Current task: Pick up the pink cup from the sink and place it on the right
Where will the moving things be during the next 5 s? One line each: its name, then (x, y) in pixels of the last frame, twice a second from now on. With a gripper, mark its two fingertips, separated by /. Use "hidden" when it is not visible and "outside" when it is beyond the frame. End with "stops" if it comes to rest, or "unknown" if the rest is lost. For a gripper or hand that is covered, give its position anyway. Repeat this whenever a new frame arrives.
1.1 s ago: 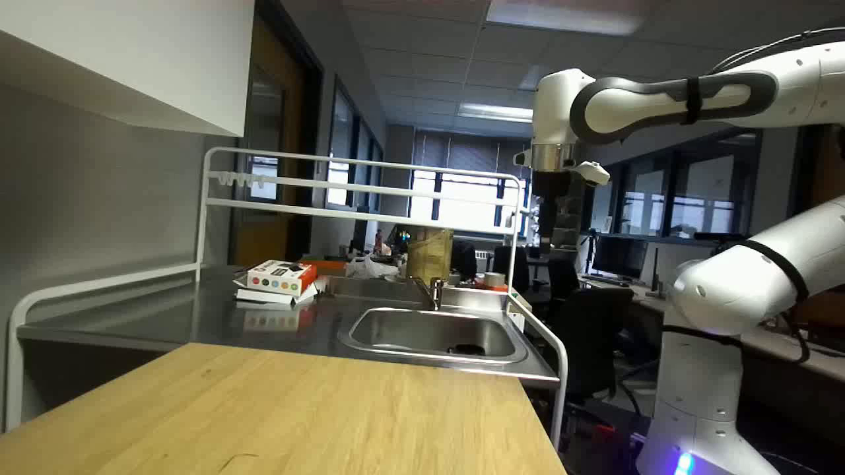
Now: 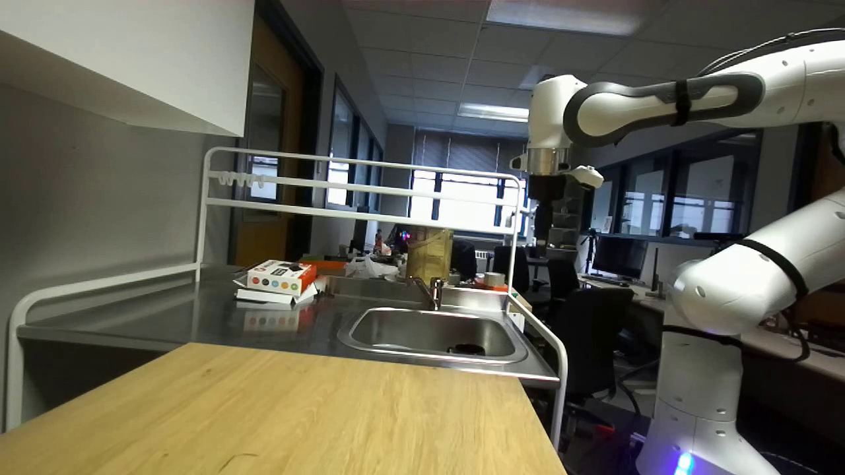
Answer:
gripper: (542, 243)/(540, 254) (515, 259)/(507, 267) (496, 283)/(479, 287) (487, 307)/(464, 311) (481, 321)/(457, 328) (466, 334)/(440, 337) (456, 341)/(428, 341) (462, 342)/(431, 344) (477, 339)/(445, 344) (480, 340)/(450, 343) (460, 340)/(432, 343)

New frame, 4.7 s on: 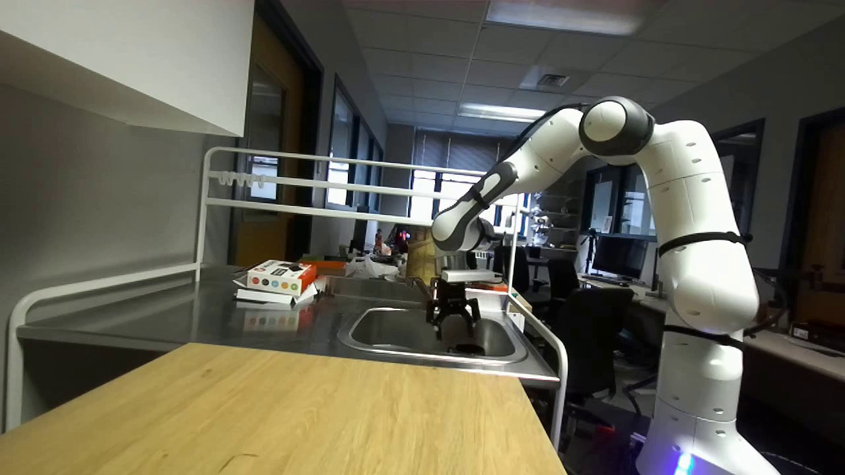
dark pink cup: (466, 363) (466, 363) (466, 363) (466, 363) (466, 363) (466, 363) (467, 362) (474, 346) (478, 314) (466, 274) (463, 280)
gripper: (470, 336)/(441, 339) (459, 348)/(432, 350) (460, 345)/(432, 347) (462, 336)/(434, 338) (470, 352)/(442, 355) (469, 363)/(448, 366) (460, 361)/(456, 362) (462, 348)/(459, 348) (466, 309)/(463, 310) (457, 263)/(454, 263) (455, 274)/(452, 274)

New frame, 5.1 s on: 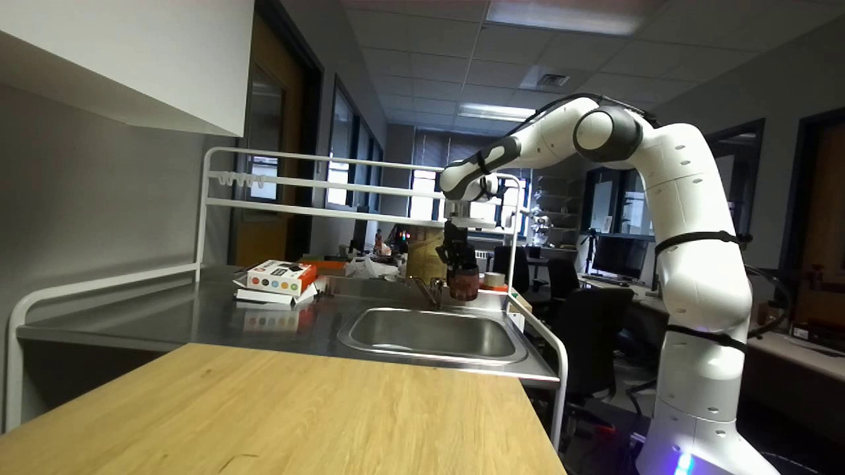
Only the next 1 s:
gripper: (456, 277)/(453, 277) (465, 288)/(462, 288) (466, 290)/(461, 291)

